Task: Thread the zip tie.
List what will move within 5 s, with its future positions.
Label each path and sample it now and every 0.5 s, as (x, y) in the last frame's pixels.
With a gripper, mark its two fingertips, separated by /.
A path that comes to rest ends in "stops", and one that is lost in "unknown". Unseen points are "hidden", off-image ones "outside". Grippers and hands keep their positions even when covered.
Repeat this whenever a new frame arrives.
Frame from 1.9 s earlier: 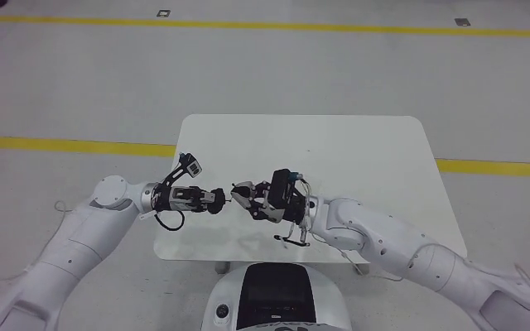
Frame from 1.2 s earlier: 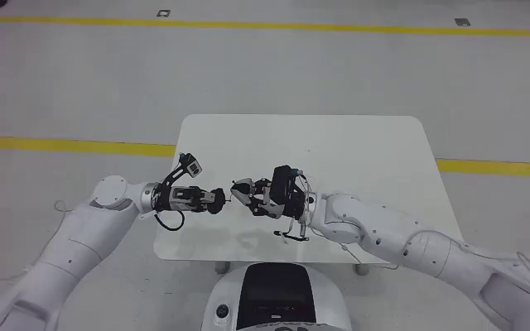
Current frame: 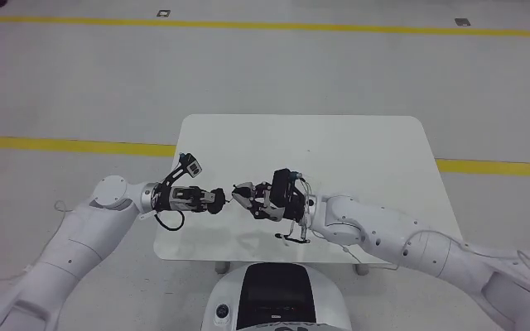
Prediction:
robot's right gripper: (231, 194)/(232, 193) (233, 194)/(234, 194) (230, 197)/(231, 196) (227, 199)/(228, 198) (228, 198)/(228, 197) (225, 200)/(226, 199) (224, 199)/(224, 198) (225, 201)/(225, 201) (226, 200)/(226, 199) (225, 199)/(225, 198) (233, 223)/(248, 174)

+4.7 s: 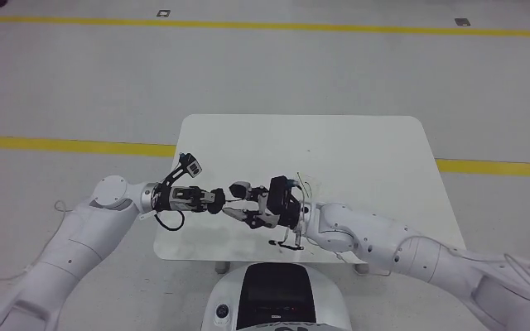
black zip tie: (236, 200) (237, 191) (239, 182) (240, 173) (240, 160) (241, 150) stops
black zip tie: (223, 200) (224, 195) (225, 189) (226, 184) (228, 174) (231, 167) stops
robot's left gripper: (225, 200)/(225, 200) (225, 200)/(225, 200) (228, 192)/(227, 192) (228, 184)/(228, 183) (230, 174)/(230, 174) (235, 168)/(235, 167) stops
robot's right gripper: (223, 210)/(230, 189) (234, 225)/(250, 172) (236, 210)/(262, 159) (239, 203)/(270, 154) (237, 200)/(270, 152) (237, 194)/(273, 149) (230, 195)/(263, 152) (235, 177)/(250, 158) (236, 172)/(245, 161) stops

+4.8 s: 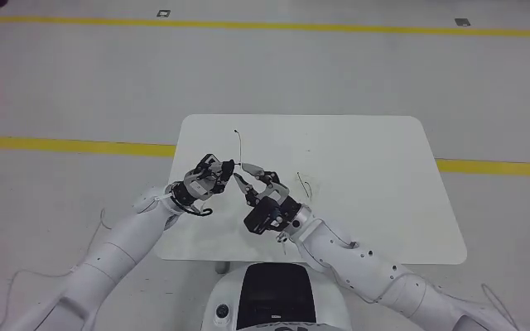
black zip tie: (240, 147) (239, 147) (239, 147) (239, 148) (233, 154) (235, 158) (238, 161) (241, 162) (243, 164) stops
robot's right gripper: (234, 174)/(244, 162) (236, 172)/(243, 163) (237, 171)/(245, 161) (237, 168)/(243, 162) (242, 164)/(242, 163) (247, 163)/(248, 163) (253, 164)/(254, 163) (258, 164)/(259, 164) stops

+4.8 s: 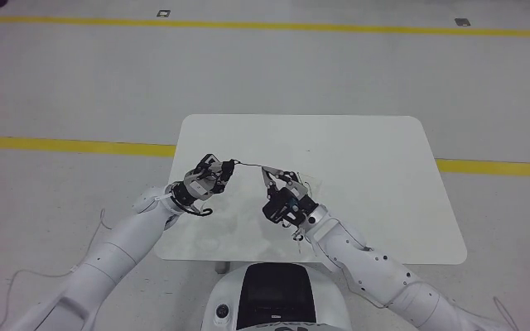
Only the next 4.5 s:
black zip tie: (246, 164) (246, 166) (245, 167) (245, 168) (243, 170) (243, 172) (241, 176) (238, 178) (232, 182) (226, 186)
black zip tie: (233, 165) (233, 165) (233, 165) (233, 165) (233, 165) (233, 165) (234, 164) (234, 164) (231, 168) (226, 174)
robot's left gripper: (235, 165)/(234, 165) (235, 165)/(234, 165) (235, 165)/(234, 165) (235, 165)/(234, 165) (235, 165)/(234, 165) (235, 165)/(234, 165) (235, 165)/(234, 165) (235, 165)/(234, 165) (236, 165)/(235, 164) (226, 175)/(226, 174)
robot's right gripper: (262, 166)/(262, 165) (261, 168)/(261, 167) (259, 170)/(260, 170) (256, 173)/(257, 172) (253, 176)/(253, 176) (251, 179)/(251, 179) (250, 181)/(250, 181) (248, 202)/(269, 167) (248, 208)/(274, 165) (268, 195)/(300, 154)

